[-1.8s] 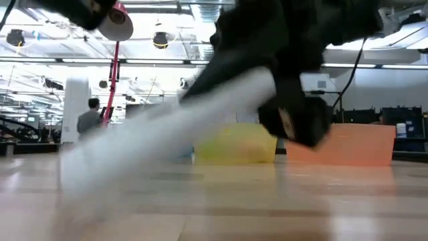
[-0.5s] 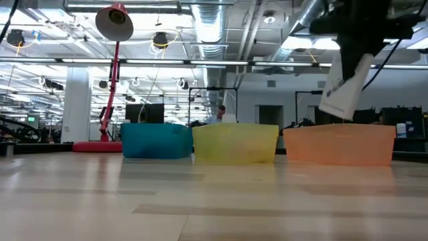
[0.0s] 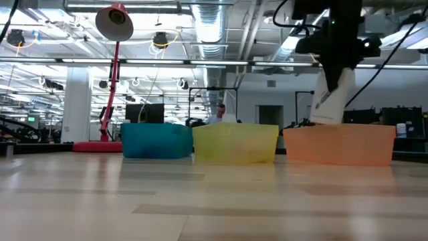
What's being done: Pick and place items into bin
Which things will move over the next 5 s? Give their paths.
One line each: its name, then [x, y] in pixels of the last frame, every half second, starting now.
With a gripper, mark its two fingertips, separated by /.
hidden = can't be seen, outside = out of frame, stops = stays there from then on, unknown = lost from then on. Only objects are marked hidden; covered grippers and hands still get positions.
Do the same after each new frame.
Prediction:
flat white box: [332, 95] [326, 120] [326, 130] [344, 129] [335, 126] [334, 126] [325, 116] [321, 114] [324, 120] [329, 131] hidden
orange bin: [339, 145] [339, 145] [337, 145] [337, 145] [337, 145] [337, 145] [337, 145] [334, 145] [330, 145] stops
robot's right gripper: [334, 92]/[337, 92] [331, 118]/[334, 119] [328, 126]/[333, 127] [346, 131]/[359, 133] [321, 105]/[334, 111] [331, 117]/[341, 120] [326, 109]/[330, 110] [327, 103]/[331, 105] [321, 109]/[328, 112] [328, 115]/[345, 121] [315, 80]/[332, 93]

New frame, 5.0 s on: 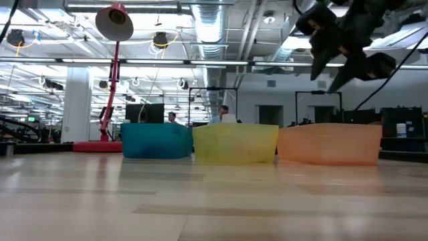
robot's left gripper: outside outside outside outside [90, 11]/[90, 11] outside [92, 7]/[92, 7] outside outside [75, 25]/[75, 25] [73, 40]/[73, 40]
robot's right gripper: [315, 80]/[332, 93] [308, 26]/[311, 41] outside outside/[305, 9] [304, 7]/[296, 18] [305, 18]/[298, 28] [340, 20]/[326, 32] [351, 17]/[334, 29] [335, 29]/[324, 40] stops

